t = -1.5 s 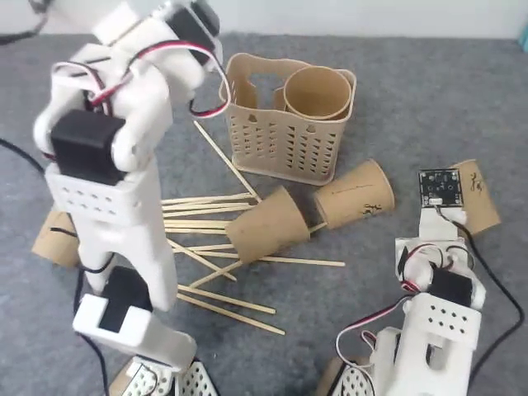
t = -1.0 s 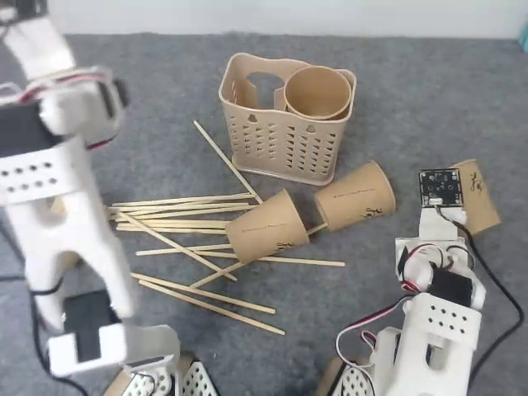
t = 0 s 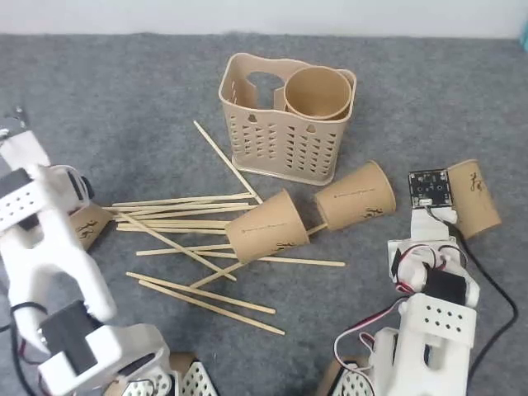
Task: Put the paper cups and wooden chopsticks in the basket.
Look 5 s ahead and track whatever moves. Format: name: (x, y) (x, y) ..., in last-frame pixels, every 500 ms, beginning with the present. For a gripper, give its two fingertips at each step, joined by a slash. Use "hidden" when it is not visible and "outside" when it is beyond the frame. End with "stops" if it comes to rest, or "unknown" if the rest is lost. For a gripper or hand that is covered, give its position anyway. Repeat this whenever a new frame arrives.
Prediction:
brown paper cup: (73, 230) (67, 240) (61, 249) (59, 251) (59, 251) (59, 251) (78, 220) (97, 188) (130, 148) (222, 74) (292, 43)
left gripper: (64, 224)/(82, 213) (61, 231)/(78, 218) (57, 238)/(73, 223) (58, 238)/(73, 225) (60, 237)/(73, 227) (63, 235)/(73, 228) (72, 207)/(81, 201) (80, 179)/(89, 175) (104, 144)/(113, 141) (190, 82)/(198, 79) (256, 56)/(264, 52)

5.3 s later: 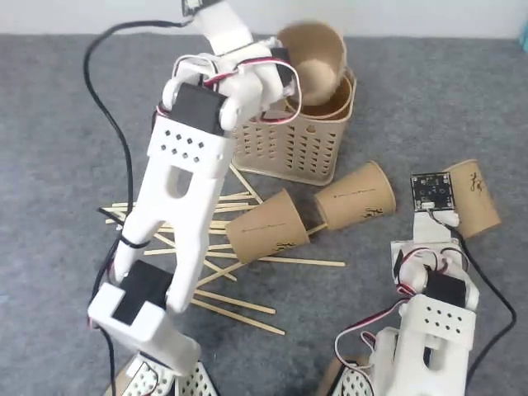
brown paper cup: (312, 64) (320, 85) (320, 85) (319, 88) (319, 92) (318, 98) stops
brown paper cup: (267, 227) (267, 227) (267, 227) (267, 227) (267, 227) (267, 227) (267, 227) (267, 227) (266, 224) (259, 212) (252, 199)
left gripper: (279, 71)/(287, 68) (289, 84)/(299, 82) (280, 87)/(298, 83) (282, 98)/(301, 97) (284, 110)/(304, 111) (261, 122)/(281, 121) (152, 167)/(173, 163) (67, 232)/(86, 222) (90, 252)/(106, 243) (92, 251)/(108, 243) (94, 250)/(110, 242)
right gripper: (404, 264)/(424, 262) (404, 264)/(424, 262) (404, 264)/(424, 262) (404, 264)/(424, 262) (404, 264)/(424, 262) (402, 263)/(421, 261) (375, 258)/(395, 252) (304, 247)/(326, 231) (280, 229)/(302, 213) (277, 218)/(295, 205) (274, 207)/(288, 198)

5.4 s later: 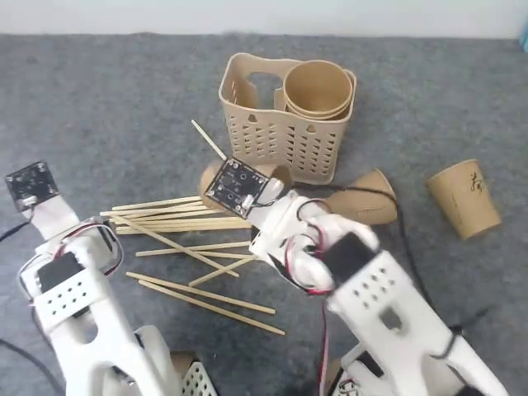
brown paper cup: (247, 189) (284, 122) (352, 64) (346, 65) (336, 67) (334, 69) (333, 69) (332, 69) (330, 72) (320, 89) (318, 92)
left gripper: (96, 250)/(112, 242) (96, 250)/(113, 242) (99, 249)/(116, 241) (101, 249)/(117, 241) (105, 248)/(121, 241) stops
right gripper: (272, 198)/(282, 191) (316, 145)/(326, 140) (364, 90)/(375, 84) (363, 80)/(376, 68) (373, 81)/(397, 53) (425, 75)/(444, 64) (411, 84)/(428, 77) (381, 96)/(395, 90) (358, 110)/(371, 105) (367, 134)/(381, 129) (369, 181)/(386, 177)

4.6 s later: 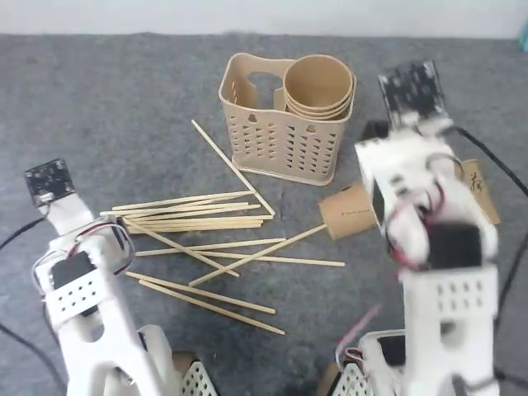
brown paper cup: (361, 205) (361, 205) (361, 205) (358, 199) (342, 197) (332, 200) (369, 215) (370, 215) (370, 216) (362, 213) (353, 210)
wooden chopstick: (258, 255) (258, 255) (258, 255) (258, 255) (249, 260) (250, 278) stops
right gripper: (369, 139)/(383, 134) (369, 192)/(387, 187) (379, 202)/(401, 191) (375, 197)/(396, 184) (365, 198)/(378, 188) (357, 200)/(371, 190) (360, 235)/(378, 221) (374, 229)/(394, 216) (388, 223)/(411, 210) (377, 219)/(398, 207) (366, 216)/(386, 203)

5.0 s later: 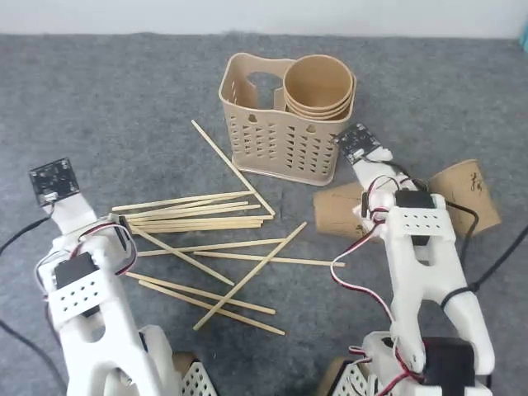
brown paper cup: (353, 210) (340, 218) (333, 232) (329, 245) (326, 256) (323, 268) (326, 246) (366, 147) (357, 100) (347, 54) (341, 51)
right gripper: (366, 216)/(386, 203) (361, 219)/(374, 210) (352, 235)/(362, 228) (341, 249)/(350, 243) (331, 262)/(339, 255) (320, 274)/(327, 267) (323, 264)/(330, 257) (351, 183)/(360, 177) (345, 134)/(353, 127) (338, 84)/(346, 78) (332, 76)/(346, 67)

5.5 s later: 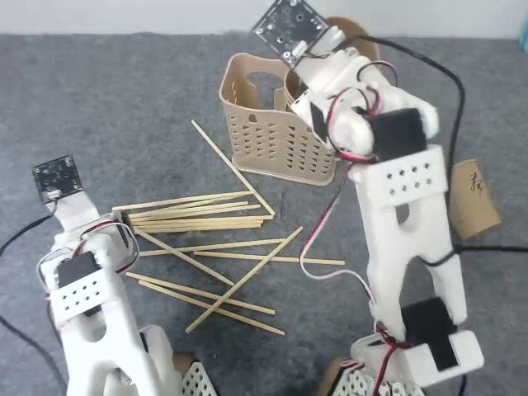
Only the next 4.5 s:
brown paper cup: (337, 59) (324, 77) (319, 84) stops
brown paper cup: (464, 199) hidden (464, 199) (464, 199) (464, 199) (464, 199) (441, 196) (414, 226) (410, 238) (410, 238)
left gripper: (111, 246)/(128, 239) (111, 246)/(128, 239) (120, 240)/(137, 236) (132, 239)/(150, 237) (173, 238)/(191, 240) (166, 231)/(184, 232) (158, 229)/(176, 229) (157, 231)/(176, 230) (180, 234)/(198, 236) (235, 239)/(254, 244)
right gripper: (327, 79)/(346, 66) (353, 111)/(373, 98) (428, 171)/(451, 166) (472, 187)/(498, 190) (493, 197)/(517, 206) (492, 199)/(512, 209) (457, 186)/(477, 193) (411, 195)/(432, 198) (443, 197)/(464, 204) (459, 252)/(477, 262)

